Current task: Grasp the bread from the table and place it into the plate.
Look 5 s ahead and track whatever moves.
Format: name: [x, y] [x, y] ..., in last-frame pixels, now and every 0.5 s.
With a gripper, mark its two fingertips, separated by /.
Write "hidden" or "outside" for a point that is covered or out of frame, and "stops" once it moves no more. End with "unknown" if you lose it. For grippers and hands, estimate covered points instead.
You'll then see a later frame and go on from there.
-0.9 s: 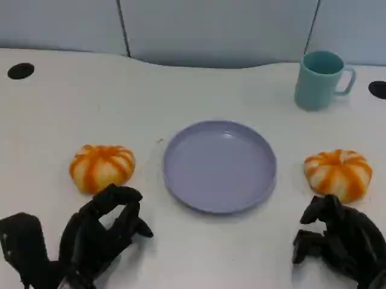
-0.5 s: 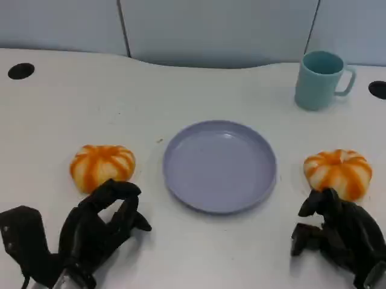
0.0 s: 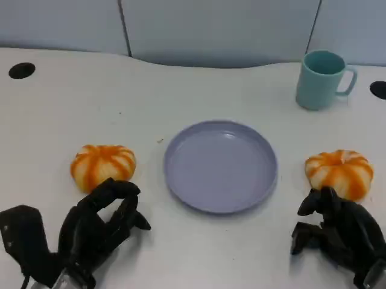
orange-striped round bread: [103, 168] [103, 168] [103, 168] [103, 168] [103, 168] [103, 168] [103, 168] [103, 168] [102, 168] [100, 166] [104, 149]
left gripper: [149, 228]/[138, 191] [148, 228]/[138, 191] [137, 204]/[136, 146] [123, 192]/[136, 121] [112, 192]/[140, 125] [104, 193]/[130, 139] [101, 192]/[127, 143] [101, 192]/[125, 144] [103, 190]/[122, 148] [102, 187]/[117, 150] [109, 172]/[120, 137]
right gripper: [294, 252]/[300, 213] [294, 252]/[300, 213] [291, 252]/[298, 213] [291, 253]/[297, 214] [289, 257]/[296, 217] [290, 261]/[297, 222] [291, 262]/[298, 222] [296, 271]/[303, 230] [298, 274]/[304, 232] [297, 270]/[304, 229] [296, 264]/[302, 223]

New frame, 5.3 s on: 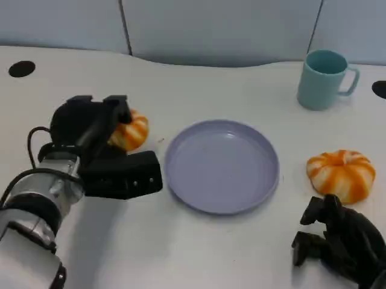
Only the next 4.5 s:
orange-striped round bread: [115, 131] [157, 126] [201, 135] [217, 150] [219, 164] [220, 175] stops
left gripper: [122, 154]/[128, 120] [160, 152]/[167, 116] [199, 161]/[211, 125] [212, 171]/[229, 135] [212, 180]/[234, 140] [212, 185]/[236, 139] [217, 175]/[233, 113] [194, 161]/[195, 108] [177, 194]/[171, 148] [160, 226]/[146, 188]

